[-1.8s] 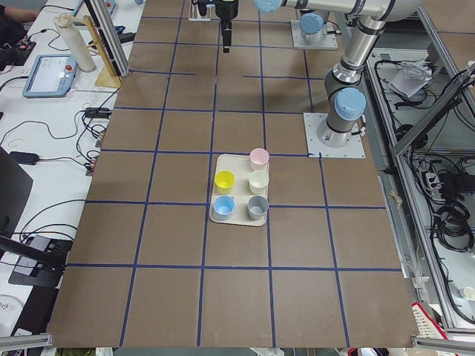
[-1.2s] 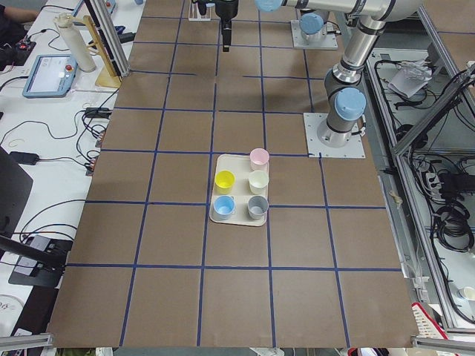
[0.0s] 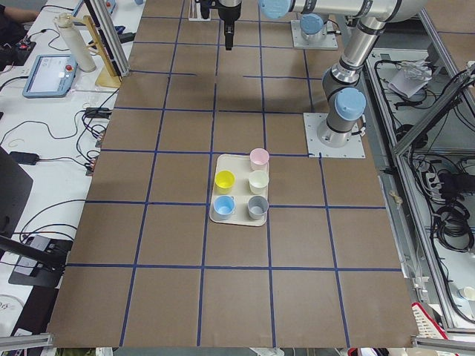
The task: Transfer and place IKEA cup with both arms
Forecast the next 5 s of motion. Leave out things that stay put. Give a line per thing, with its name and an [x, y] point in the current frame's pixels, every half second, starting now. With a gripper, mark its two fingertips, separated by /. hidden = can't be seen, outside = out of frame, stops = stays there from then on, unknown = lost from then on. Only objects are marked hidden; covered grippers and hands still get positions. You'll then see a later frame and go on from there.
robot's left gripper: [229, 50]/[229, 31] [228, 57]/[227, 34] [230, 41]/[229, 18] [236, 20]/outside [237, 14]/outside [238, 5]/outside [238, 3]/outside outside outside outside outside

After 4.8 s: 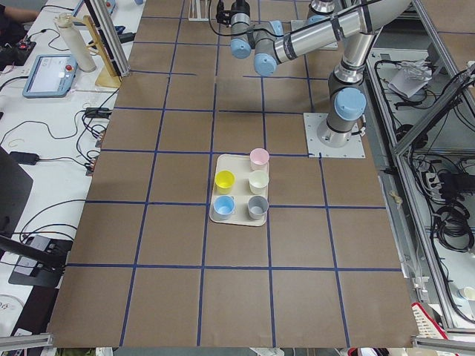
light blue cup: hidden hidden hidden hidden hidden hidden [231, 144] [229, 154] stops
robot's left gripper: outside outside outside [230, 23]/[230, 22] [226, 77]/[226, 76] [229, 125]/[229, 125] [228, 156]/[228, 156] [226, 164]/[227, 163] stops

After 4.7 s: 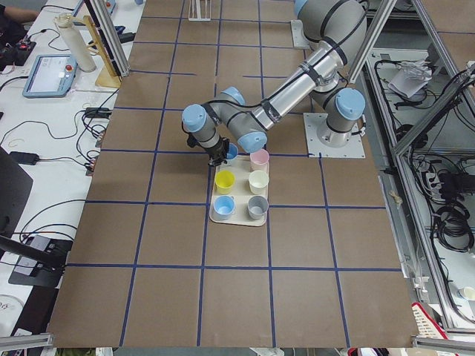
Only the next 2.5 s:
robot's left gripper: [226, 163]/[226, 162] [225, 164]/[228, 160] [220, 166]/[229, 150] [209, 130]/[216, 112] [211, 75]/[214, 60] [227, 55]/[225, 40]

